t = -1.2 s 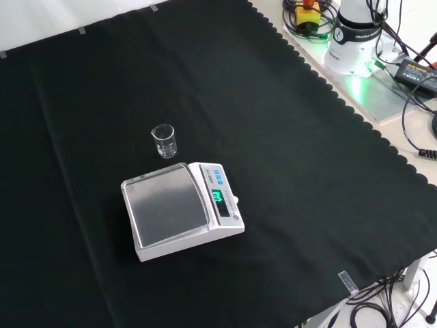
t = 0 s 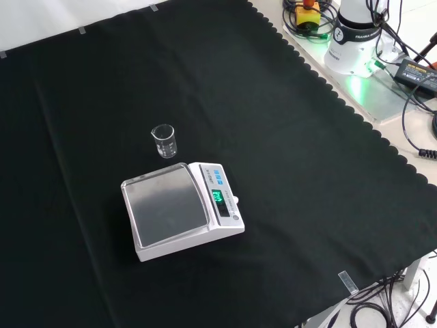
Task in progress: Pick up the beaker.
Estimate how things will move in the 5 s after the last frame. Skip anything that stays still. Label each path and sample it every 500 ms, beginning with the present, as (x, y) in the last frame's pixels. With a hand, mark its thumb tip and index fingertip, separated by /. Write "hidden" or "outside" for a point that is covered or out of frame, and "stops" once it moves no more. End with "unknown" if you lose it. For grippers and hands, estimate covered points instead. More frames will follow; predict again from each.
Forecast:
white five-fingered robot hand: outside outside outside (201, 31)/(141, 13) (200, 63)/(141, 48) (198, 89)/(142, 77) (190, 107)/(136, 95) (182, 124)/(130, 113) (176, 134)/(127, 123) (175, 141)/(128, 131) (178, 147)/(133, 138)

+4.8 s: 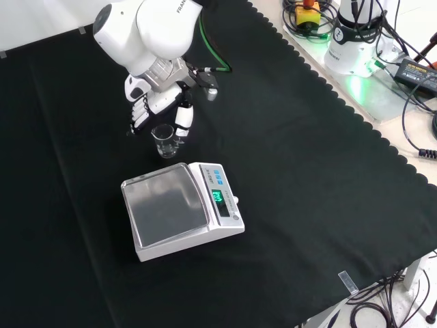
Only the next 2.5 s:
white five-fingered robot hand: (177, 146)/(130, 136) (180, 149)/(136, 142) (178, 149)/(141, 146) (178, 148)/(148, 145) (179, 148)/(152, 144) (180, 148)/(154, 143)

